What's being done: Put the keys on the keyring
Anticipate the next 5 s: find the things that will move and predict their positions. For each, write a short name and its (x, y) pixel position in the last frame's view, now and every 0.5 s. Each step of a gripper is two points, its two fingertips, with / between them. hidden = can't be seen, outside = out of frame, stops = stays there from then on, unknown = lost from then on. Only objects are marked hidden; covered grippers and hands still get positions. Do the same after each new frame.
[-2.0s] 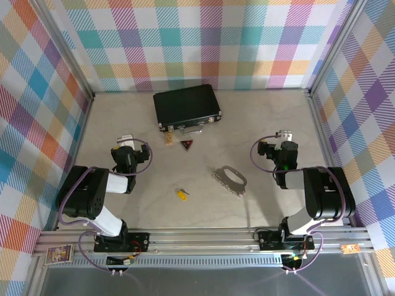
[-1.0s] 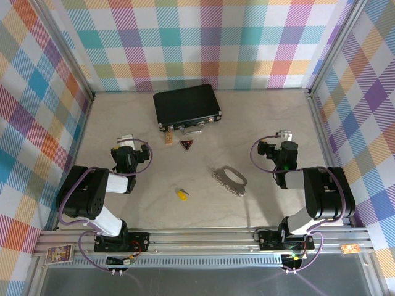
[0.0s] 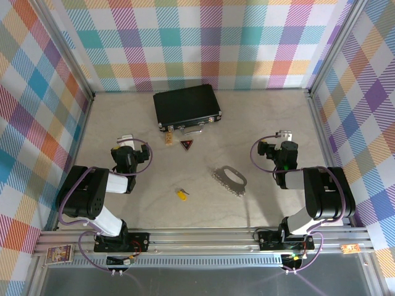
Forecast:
robot's left gripper: (121, 147)/(142, 143) (121, 147)/(142, 143) (121, 147)/(142, 143) (121, 147)/(142, 143) (119, 141)/(140, 138) (136, 149)/(155, 143) (182, 170)/(196, 171) (202, 173)/(214, 177) (210, 176)/(220, 180) (209, 179)/(218, 183) (209, 178)/(218, 183)
robot's right gripper: (264, 141)/(285, 142) (264, 141)/(285, 142) (264, 141)/(285, 142) (264, 141)/(285, 142) (267, 133)/(288, 136) (250, 144)/(270, 148) (238, 170)/(256, 173) (245, 186)/(258, 190) (246, 189)/(254, 192) (244, 194)/(250, 195) (244, 191)/(249, 192)

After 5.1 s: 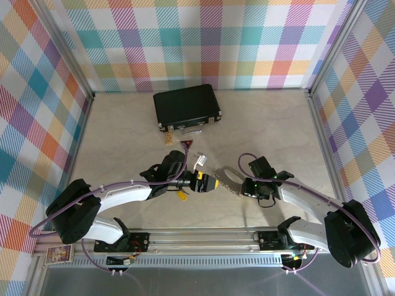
metal keyring holder plate: (230, 181) (230, 181) (230, 181) (230, 182) (230, 182) (229, 182) (224, 181) (221, 188) (218, 197) (214, 198) (210, 196)
robot's left gripper: (209, 178)/(218, 183) (209, 178)/(218, 183) (209, 178)/(218, 183) (209, 179)/(218, 183) (209, 178)/(218, 182) (209, 177)/(218, 181) (208, 173)/(214, 179) (205, 175)/(209, 183) (205, 174)/(207, 184) (203, 177)/(202, 187) (203, 177)/(203, 184)
robot's right gripper: (244, 191)/(249, 192) (244, 192)/(248, 193) (245, 192)/(247, 192) (246, 192)/(249, 192) (247, 192)/(249, 193) (247, 191)/(248, 191) (236, 185)/(236, 185) (227, 180)/(227, 180) (218, 183)/(218, 183) (211, 180)/(211, 180) (207, 183)/(207, 183)

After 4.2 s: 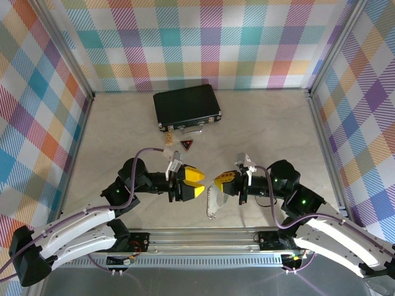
metal keyring holder plate: (215, 200) (212, 198) (209, 195) (206, 193) (206, 190) (204, 189) (195, 200) (198, 209) (202, 207) (203, 206) (204, 197)
robot's left gripper: (204, 177)/(204, 187) (203, 177)/(202, 185) (204, 177)/(203, 184) (205, 181)/(205, 181) (205, 178)/(205, 178) (199, 180)/(199, 180) (197, 191)/(197, 192) (198, 194)/(198, 194) (200, 194)/(200, 195) (200, 195)/(200, 195) (195, 183)/(196, 195)
robot's right gripper: (215, 181)/(215, 181) (208, 183)/(208, 183) (207, 183)/(207, 183) (207, 181)/(207, 181) (213, 184)/(215, 175) (214, 186)/(217, 177) (209, 194)/(210, 184) (204, 200)/(205, 189) (202, 199)/(202, 194) (201, 197)/(201, 197) (204, 194)/(204, 194)

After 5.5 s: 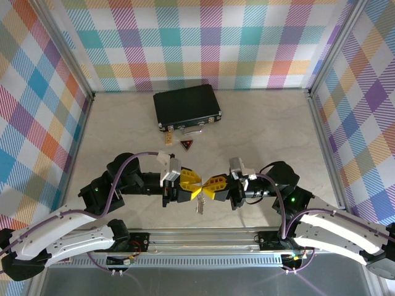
robot's left gripper: (201, 181)/(201, 189) (201, 185)/(201, 186) (198, 184)/(198, 184) (196, 184)/(196, 184) (196, 185)/(196, 185) (196, 185)/(196, 185) (192, 179)/(193, 188) (196, 179)/(196, 189) (199, 182)/(199, 190) stops

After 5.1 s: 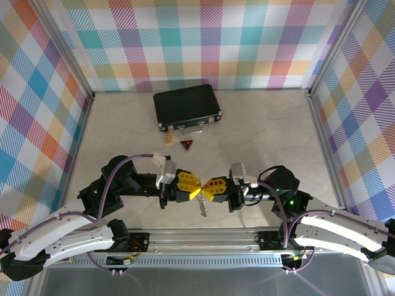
metal keyring holder plate: (202, 200) (199, 199) (198, 199) (200, 188) (190, 183) (184, 186) (178, 191) stops
robot's left gripper: (201, 184)/(200, 189) (201, 187)/(201, 188) (201, 185)/(201, 186) (195, 178)/(195, 178) (183, 173)/(183, 173) (176, 175)/(176, 176) (174, 179)/(174, 179) stops
robot's right gripper: (202, 190)/(202, 190) (202, 190)/(202, 190) (202, 192)/(202, 185) (209, 189)/(214, 168) (211, 167)/(222, 160) (199, 180)/(208, 176) (178, 188)/(186, 185) (176, 192)/(182, 190) (179, 192)/(185, 190) stops

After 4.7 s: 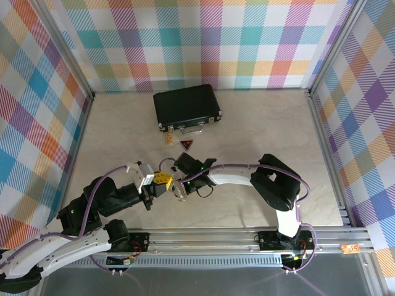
key with yellow tag: hidden hidden hidden hidden hidden hidden (180, 193) (182, 193) (186, 193) (190, 194) (194, 194)
robot's right gripper: (177, 192)/(184, 189) (179, 189)/(184, 186) (179, 192)/(183, 188) (180, 189)/(183, 185) (180, 191)/(182, 187) (180, 192)/(182, 188) (180, 192)/(182, 189) (181, 191)/(181, 191) (182, 187)/(182, 187) (189, 190)/(189, 190) (200, 195)/(200, 195)

